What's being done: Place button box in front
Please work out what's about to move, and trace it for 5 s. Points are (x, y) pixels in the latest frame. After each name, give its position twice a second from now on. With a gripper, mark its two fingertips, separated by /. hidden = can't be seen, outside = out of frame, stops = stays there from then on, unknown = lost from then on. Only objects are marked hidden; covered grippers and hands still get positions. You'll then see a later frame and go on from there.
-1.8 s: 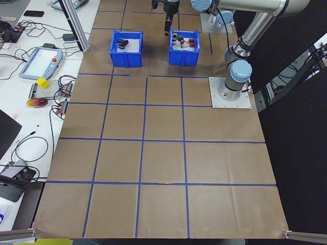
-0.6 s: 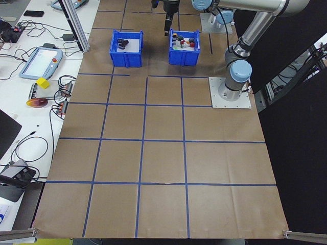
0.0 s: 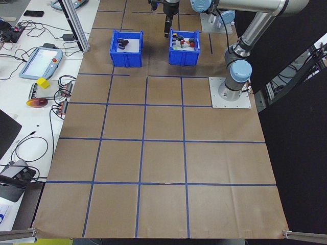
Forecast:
blue bin with black parts: (126, 48) (126, 48) (126, 48) (126, 49) (126, 49) (125, 49) (121, 39) (118, 21) (124, 9) (135, 3) (143, 1)
blue bin with colored buttons: (184, 47) (184, 47) (184, 47) (184, 47) (184, 47) (184, 47) (184, 47) (183, 48) (171, 45) (154, 40) (142, 39)
left gripper: outside outside (130, 27)/(145, 28) (133, 32)/(143, 33) (135, 38)/(142, 38) (137, 43)/(141, 44) (135, 34)/(138, 34) (132, 15)/(135, 16) outside outside outside
right gripper: (166, 37)/(168, 32) (176, 38)/(184, 39) (185, 39)/(200, 45) (187, 41)/(200, 45) (190, 42)/(200, 45) (192, 43)/(201, 45) (194, 44)/(199, 45) (194, 44)/(198, 45) (184, 41)/(187, 42) (167, 35)/(171, 36) (156, 34)/(159, 35)

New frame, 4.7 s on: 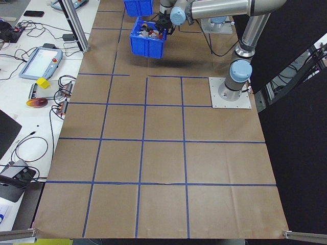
blue bin with black parts: (138, 1) (145, 1) (152, 1) (159, 2) (163, 8) (167, 16) (170, 24) (173, 32) (175, 37) (176, 39) (177, 39)
blue bin with colored buttons: (148, 38) (139, 39) (130, 40) (121, 41) (122, 42) (124, 43) (125, 44) stops
left gripper: outside outside outside outside outside (179, 10)/(182, 10) (182, 17)/(185, 17) (185, 25)/(188, 25) (186, 29)/(190, 30) (187, 32)/(191, 32) (188, 32)/(192, 33)
right gripper: (162, 34)/(166, 35) (152, 35)/(156, 36) (143, 35)/(146, 36) (133, 36)/(136, 37) (133, 38)/(137, 39) (135, 39)/(140, 41) (138, 33)/(146, 37) (140, 26)/(152, 32) (152, 27)/(159, 28) (165, 31)/(166, 27) (168, 38)/(170, 33)

